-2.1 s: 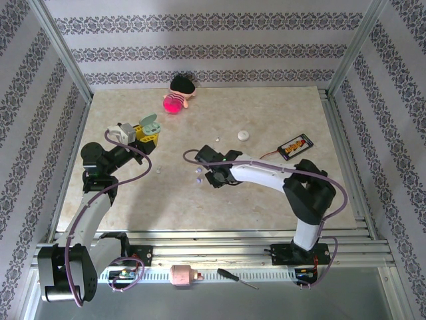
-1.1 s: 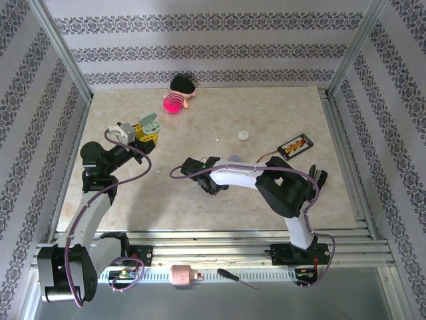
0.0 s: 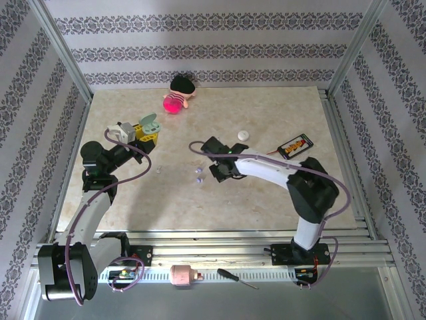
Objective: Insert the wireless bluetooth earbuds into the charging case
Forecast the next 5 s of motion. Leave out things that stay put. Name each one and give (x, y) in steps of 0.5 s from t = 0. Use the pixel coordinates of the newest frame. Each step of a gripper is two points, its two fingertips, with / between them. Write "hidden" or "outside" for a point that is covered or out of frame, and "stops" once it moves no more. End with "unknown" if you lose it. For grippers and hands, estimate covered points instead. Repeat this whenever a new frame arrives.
mint green charging case: (150, 124) (166, 127) (181, 127) (189, 126) stops
robot's left gripper: (150, 127)/(156, 133) (166, 130)/(171, 136) (182, 131)/(187, 137) (192, 130)/(196, 137) (192, 129)/(196, 136) (192, 128)/(196, 134) (191, 128)/(196, 134) (191, 128)/(196, 134) (191, 130)/(196, 137) (190, 129)/(195, 135) (190, 126)/(194, 133)
robot's right gripper: (222, 172)/(225, 171) (217, 152)/(220, 152) (206, 129)/(209, 129) (189, 128)/(191, 127) (189, 128)/(191, 128) (189, 129)/(191, 128) (188, 127)/(195, 126) (195, 119)/(209, 116) (193, 116)/(208, 115) (196, 121)/(211, 120) (203, 116)/(212, 120)

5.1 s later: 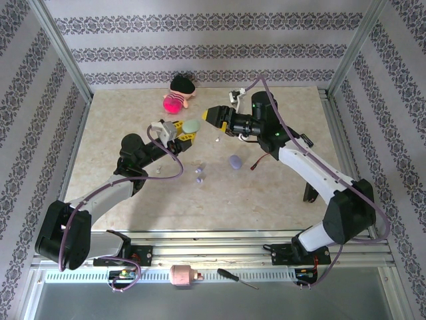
mint green charging case: (191, 126) (192, 123) (191, 121) (191, 122) (207, 124) (216, 130) (225, 127) stops
robot's left gripper: (189, 125)/(194, 132) (191, 122)/(196, 128) (191, 119)/(196, 125) (191, 119)/(196, 126) (181, 123)/(197, 143) (188, 142)/(202, 162) (191, 149)/(206, 168) (187, 147)/(203, 162) (183, 140)/(201, 152) stops
robot's right gripper: (203, 116)/(210, 122) (196, 114)/(199, 123) (197, 116)/(198, 121) (196, 118)/(196, 121) (211, 121)/(213, 123) (219, 125)/(222, 127) (225, 122)/(232, 125) (235, 128)/(250, 128) (228, 166)/(244, 162) (233, 165)/(242, 163) (232, 160)/(238, 159)

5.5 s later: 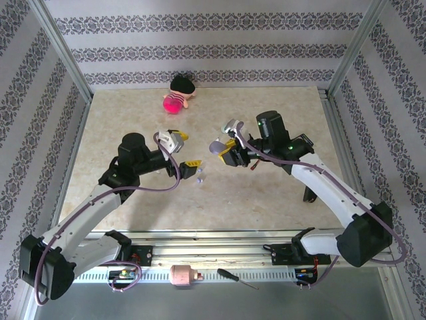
purple charging case: (218, 147) (208, 154) (204, 159) (204, 160) (205, 160) (206, 159) (206, 157) (198, 152) (184, 143) (169, 140) (145, 132)
robot's left gripper: (188, 138)/(200, 161) (201, 155)/(205, 173) (204, 156)/(206, 172) (204, 159)/(206, 170) (205, 160)/(206, 168) (205, 160)/(206, 167) (205, 160)/(206, 168) (199, 157)/(201, 164) (183, 146)/(186, 154) (168, 144)/(172, 151) (141, 135)/(147, 138)
robot's right gripper: (219, 156)/(223, 150) (209, 163)/(209, 156) (208, 167)/(209, 161) (209, 169)/(209, 163) (209, 168)/(209, 160) (211, 161)/(213, 149) (212, 157)/(216, 143) (222, 161)/(225, 144) (219, 150)/(228, 145) (204, 177)/(216, 171) (195, 178)/(203, 171)

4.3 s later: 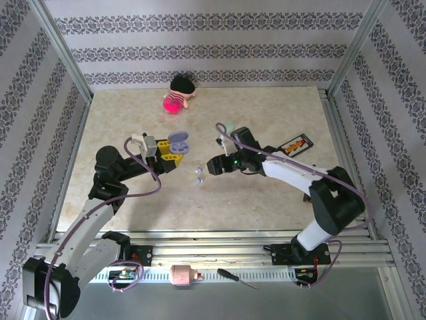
purple charging case: (178, 143) (155, 135) (135, 129) (134, 128) (134, 128) (134, 128) (136, 128) (143, 129) (154, 132) (161, 136) (169, 140)
purple earbud: (200, 180) hidden hidden hidden hidden hidden hidden hidden hidden hidden (206, 134)
robot's left gripper: (178, 146)/(181, 154) (151, 138)/(156, 143) (136, 134)/(143, 137) (135, 133)/(142, 136) (135, 134)/(142, 136) (136, 134)/(142, 137) (136, 134)/(143, 137) (143, 133)/(149, 137) (157, 138)/(161, 143) (169, 144)/(172, 150) (171, 145)/(175, 151)
robot's right gripper: (209, 166)/(221, 163) (198, 179)/(208, 172) (191, 178)/(197, 172) (194, 182)/(199, 176) (195, 181)/(199, 176) (197, 182)/(201, 178) (198, 180)/(200, 178) (204, 161)/(207, 160) (199, 145)/(202, 145) (196, 143)/(197, 143) (199, 135)/(201, 136)

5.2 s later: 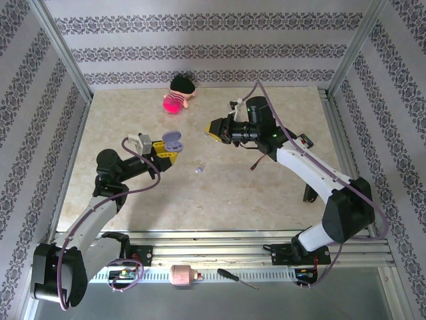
purple charging case: (172, 141) (179, 143) (185, 141) (189, 144) (194, 147) (197, 151) (198, 154) (199, 158) stops
purple earbud: (206, 134) (210, 132) (213, 135) (214, 139) (214, 145) (214, 150) (209, 154) (204, 159) (202, 161) stops
robot's left gripper: (173, 146)/(176, 152) (178, 147)/(182, 153) (185, 146)/(188, 152) (188, 144)/(192, 151) (195, 150)/(198, 157) (197, 153)/(200, 160) (200, 161)/(202, 168) stops
robot's right gripper: (206, 130)/(208, 132) (211, 126)/(212, 128) (213, 128)/(214, 131) (219, 129)/(220, 131) (218, 136)/(219, 139) (214, 146)/(215, 148) (207, 155)/(208, 156) (206, 155)/(208, 156) (204, 159)/(206, 159) (204, 160)/(207, 160) (208, 159)/(215, 159)

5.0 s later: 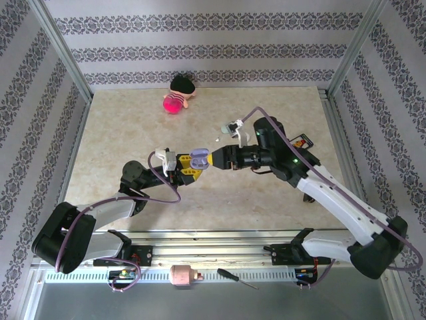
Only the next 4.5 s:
purple charging case: (199, 159) (193, 159) (187, 159) (181, 156) (175, 153) (168, 149) (159, 145) (159, 145) (160, 145) (161, 146)
purple earbud: (200, 161) (194, 161) (188, 161) (183, 158) (177, 155) (170, 151) (161, 147) (161, 147) (162, 147) (163, 148)
robot's left gripper: (199, 161)/(201, 169) (198, 162)/(200, 171) (189, 162)/(193, 170) (172, 155)/(177, 161) (172, 154)/(177, 159) (172, 154)/(177, 159) (159, 148)/(165, 152) (158, 148)/(165, 152) (159, 149)/(166, 153) (161, 150)/(167, 154)
robot's right gripper: (208, 159)/(214, 159) (224, 158)/(232, 158) (212, 165)/(221, 165) (195, 171)/(204, 173) (191, 171)/(200, 173) (192, 159)/(200, 161) (194, 164)/(204, 163) (198, 167)/(203, 165) (207, 173)/(212, 170) (222, 181)/(226, 178)

